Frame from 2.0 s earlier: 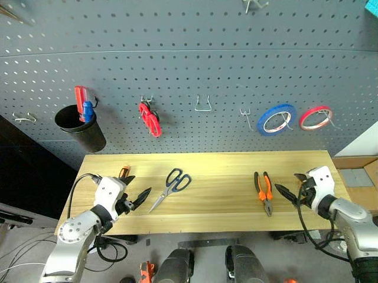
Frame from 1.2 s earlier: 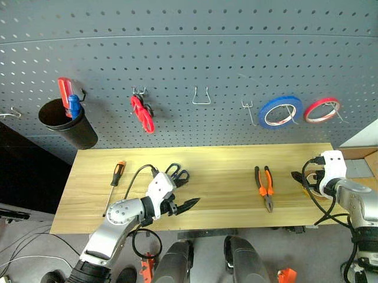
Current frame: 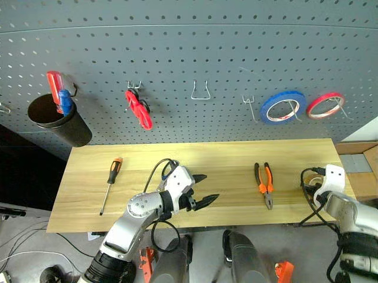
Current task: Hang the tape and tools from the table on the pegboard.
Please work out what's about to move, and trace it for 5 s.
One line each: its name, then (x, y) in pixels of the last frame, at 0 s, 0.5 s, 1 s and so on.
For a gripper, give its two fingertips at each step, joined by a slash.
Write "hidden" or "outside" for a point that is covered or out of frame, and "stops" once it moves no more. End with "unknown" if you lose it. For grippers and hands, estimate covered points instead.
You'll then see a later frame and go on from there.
yellow tape roll: (317, 185) (305, 160) (260, 116) (239, 119) (235, 113) (230, 111) (233, 111) (235, 111) (237, 111) stops
orange and black pliers: (265, 185) (258, 180) (256, 179) (256, 179) (258, 180) (254, 178) (254, 179) (252, 180) (250, 181) (223, 143) (198, 87)
blue scissors: (168, 180) (162, 180) (161, 181) (162, 181) stops
orange and black screwdriver: (112, 182) (104, 188) (100, 190) (101, 189) (103, 188) (101, 188) (103, 186) (104, 186) stops
red scissors: (139, 110) (125, 113) (119, 115) (121, 114) (124, 113) (122, 112) (125, 110) (126, 109) (128, 109) stops
left gripper: (207, 176)/(220, 195) (196, 145)/(210, 163) (185, 147)/(201, 162) (181, 145)/(198, 161) (180, 144)/(196, 159) (182, 169)/(196, 187) (182, 182)/(194, 201) (176, 174)/(190, 192) (171, 167)/(186, 183) (162, 152)/(179, 168) (155, 148)/(174, 161)
right gripper: (302, 186)/(313, 185) (285, 166)/(295, 164) (239, 131)/(248, 126) (221, 133)/(230, 129) (220, 144)/(239, 135) (243, 175)/(261, 164) (249, 184)/(265, 177) (247, 186)/(262, 178) (245, 188)/(259, 179) (217, 154)/(233, 143) (192, 101)/(211, 88)

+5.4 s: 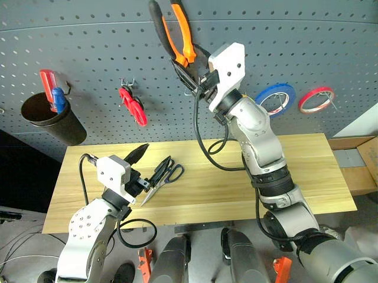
yellow tape roll: (240, 110) (240, 110) (239, 110) (240, 111) (240, 111) (241, 112) (241, 112) (241, 113) (242, 116) (242, 121) (243, 123)
orange and black pliers: (179, 42) (179, 54) (182, 68) (193, 77) (194, 78) (195, 77) (195, 77) (195, 78) (198, 83) (201, 89) (203, 92)
blue scissors: (164, 179) (164, 179) (163, 179) (164, 179) (164, 178) (165, 178) (164, 178) (165, 177) (166, 174) (150, 146) (146, 133)
red scissors: (132, 107) (131, 107) (130, 107) (131, 107) (133, 106) (133, 106) (133, 106) (134, 107) (140, 110) (144, 114) (148, 115)
left gripper: (149, 144)/(171, 156) (149, 145)/(171, 156) (148, 146)/(170, 158) (146, 151)/(167, 162) (140, 173)/(158, 181) (140, 185)/(157, 191) (147, 186)/(163, 191) (152, 184)/(167, 189) (156, 181)/(163, 184) (140, 155)/(147, 159) (136, 143)/(145, 147)
right gripper: (172, 60)/(193, 44) (173, 72)/(192, 57) (176, 88)/(196, 72) (184, 104)/(210, 83) (202, 179)/(219, 158) (202, 201)/(216, 180) (199, 200)/(214, 177) (199, 194)/(213, 172) (201, 185)/(212, 161) (198, 184)/(208, 158) (197, 183)/(206, 157)

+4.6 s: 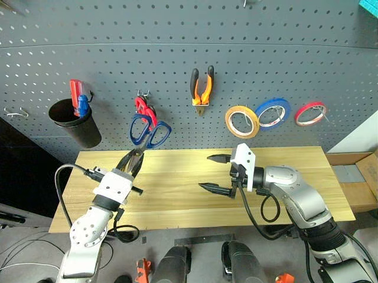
blue scissors: (146, 140) (146, 131) (148, 128) (149, 125) (145, 127) (143, 127) (144, 125) stops
left gripper: (135, 149)/(144, 153) (136, 141)/(145, 146) (140, 139)/(148, 143) (143, 137)/(150, 140) (141, 136)/(148, 139) (130, 137)/(144, 142) (114, 143)/(138, 150) (110, 159)/(131, 164) (106, 174)/(124, 177) (107, 181)/(122, 185) (109, 186)/(115, 189)
right gripper: (198, 184)/(207, 158) (197, 183)/(206, 157) (196, 183)/(205, 157) (195, 184)/(204, 157) (184, 160)/(200, 133) (181, 156)/(197, 126) (180, 161)/(195, 131) (178, 173)/(191, 143) (177, 185)/(188, 155) (177, 189)/(187, 160) (173, 177)/(185, 144)

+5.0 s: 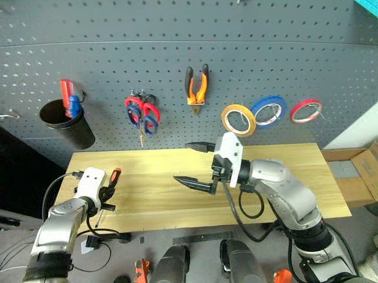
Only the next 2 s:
yellow tape roll: (239, 120) (247, 121) (245, 122) (243, 123) (241, 124)
orange and black pliers: (197, 89) (207, 88) (206, 90) (204, 92) (203, 94)
blue scissors: (142, 123) (153, 121) (152, 122) (150, 123) (149, 125)
orange and black screwdriver: (109, 192) (97, 137) (89, 127) (81, 117) (77, 110)
red scissors: (142, 114) (153, 111) (151, 113) (150, 114) (148, 116)
left gripper: (109, 186)/(115, 189) (93, 133)/(105, 132) (78, 120)/(95, 120) (63, 108)/(86, 108) (48, 97)/(83, 98)
right gripper: (173, 177)/(185, 144) (168, 162)/(182, 126) (168, 158)/(182, 123) (167, 155)/(181, 120) (167, 153)/(180, 117)

